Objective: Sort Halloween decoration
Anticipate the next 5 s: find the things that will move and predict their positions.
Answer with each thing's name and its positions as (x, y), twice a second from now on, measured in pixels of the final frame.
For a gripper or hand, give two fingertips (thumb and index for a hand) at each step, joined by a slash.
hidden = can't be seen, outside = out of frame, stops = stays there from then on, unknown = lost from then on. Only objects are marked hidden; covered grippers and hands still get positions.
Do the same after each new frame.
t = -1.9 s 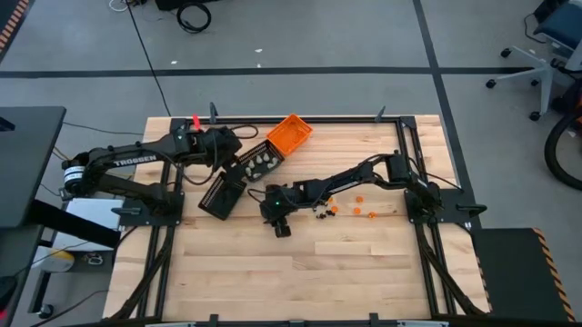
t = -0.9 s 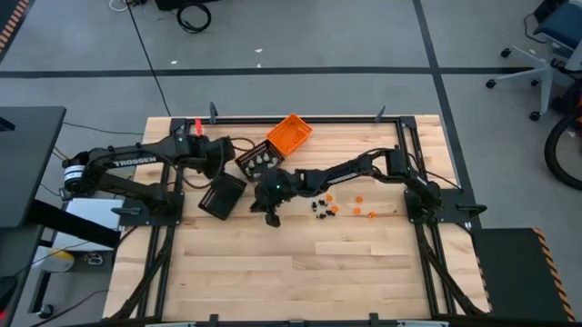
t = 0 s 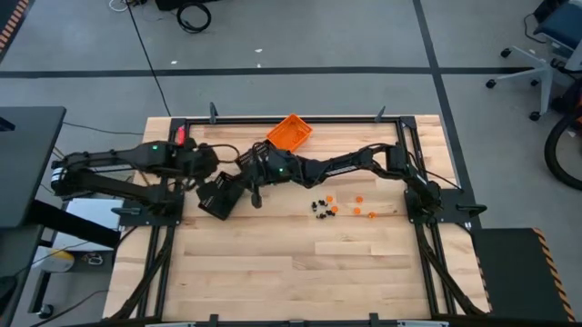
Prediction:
black toy spider: (232, 183) (221, 187) (220, 193) stops
robot's left gripper: (212, 169)/(212, 169) (208, 164)/(208, 164) (204, 164)/(204, 164) (205, 163)/(205, 163) (210, 148)/(210, 148) (232, 148)/(232, 148) (249, 156)/(249, 156) stops
robot's right gripper: (229, 182)/(229, 180) (214, 181)/(214, 179) (215, 188)/(215, 183) (224, 187)/(223, 178) (271, 185)/(271, 178) (316, 201)/(315, 193) (330, 202)/(330, 194) (332, 202)/(331, 192) (329, 206)/(328, 196) (329, 206)/(328, 200) (320, 201)/(319, 196)

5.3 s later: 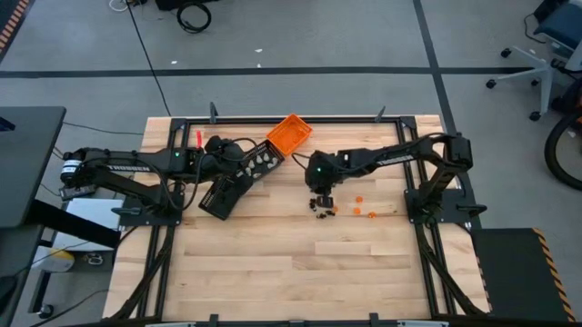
robot's right gripper: (311, 192)/(311, 186) (295, 171)/(295, 166) (284, 148)/(285, 143) (287, 143)/(289, 138) (281, 143)/(283, 138) (280, 143)/(282, 138) (281, 144)/(285, 136) (285, 134)/(288, 125) (309, 167)/(311, 158) (344, 188)/(345, 180) (359, 196)/(362, 188)

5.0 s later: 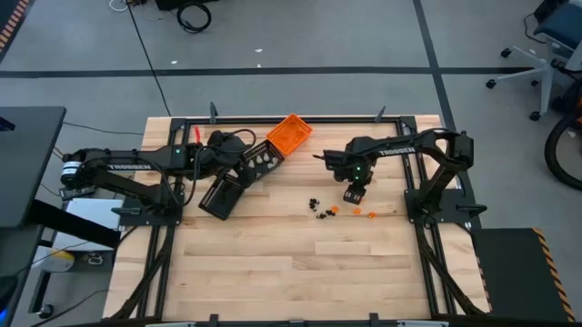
small orange pumpkin: (359, 199) hidden hidden hidden hidden hidden hidden (286, 141) hidden hidden hidden
robot's right gripper: (359, 196)/(362, 188) (361, 205)/(364, 197) (358, 205)/(361, 197) (356, 204)/(358, 199) (337, 196)/(338, 192) (297, 159)/(299, 154) (288, 137)/(290, 132) (280, 146)/(282, 141) (284, 142)/(287, 137) (287, 137)/(292, 128) (298, 159)/(301, 150)

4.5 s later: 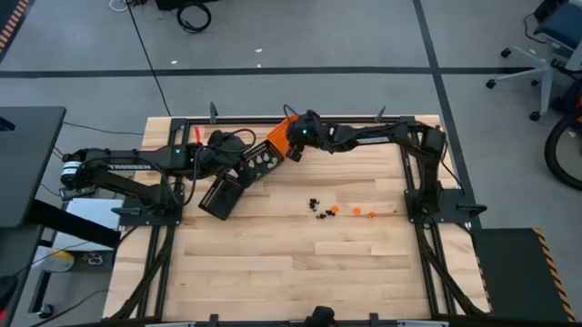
robot's right gripper: (287, 137)/(292, 128) (298, 159)/(301, 150) (301, 184)/(305, 174) (307, 203)/(312, 192) (310, 211)/(314, 199) (312, 214)/(314, 205) (312, 210)/(313, 205) (309, 195)/(310, 191) (312, 182)/(313, 179) (319, 188)/(323, 182) (321, 192)/(326, 183)

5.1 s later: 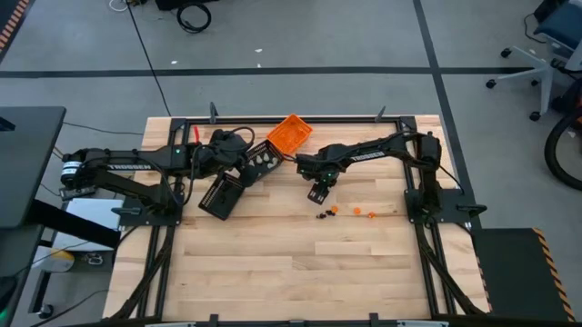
robot's right gripper: (321, 194)/(326, 185) (322, 192)/(324, 187) (322, 190)/(322, 190) (327, 193)/(329, 186) (328, 198)/(332, 189) (329, 199)/(331, 191) (328, 200)/(329, 198) (324, 192)/(325, 190) (306, 179)/(307, 177) (292, 155)/(292, 153) (279, 149)/(280, 147)

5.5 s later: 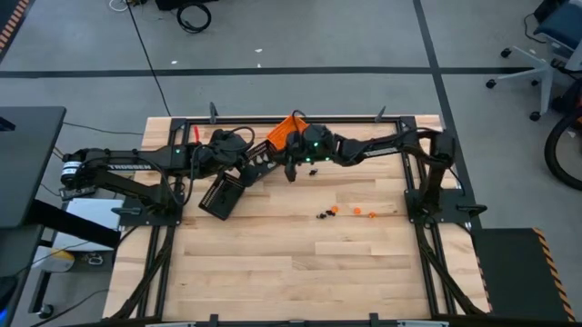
black toy spider: (270, 157) (248, 177) (230, 192) (228, 195) (226, 198) stops
hand on the left: outside outside outside outside outside (153, 28)/(146, 34) (194, 35)/(188, 39) (231, 31)/(225, 34) (243, 48)/(238, 50) (256, 65)/(250, 66) (262, 74)/(256, 74)
hand on the right: outside outside outside outside outside outside outside (313, 10)/(315, 16) (330, 31)/(330, 38) (347, 52)/(344, 61) (356, 63)/(352, 73)
robot's right gripper: (269, 158)/(269, 156) (253, 183)/(253, 181) (233, 191)/(233, 189) (228, 193)/(229, 187) (240, 188)/(241, 182) (265, 179)/(265, 172) (300, 167)/(302, 161) (317, 173)/(320, 167) (314, 170)/(318, 162) (309, 171)/(314, 160) (311, 177)/(312, 165)

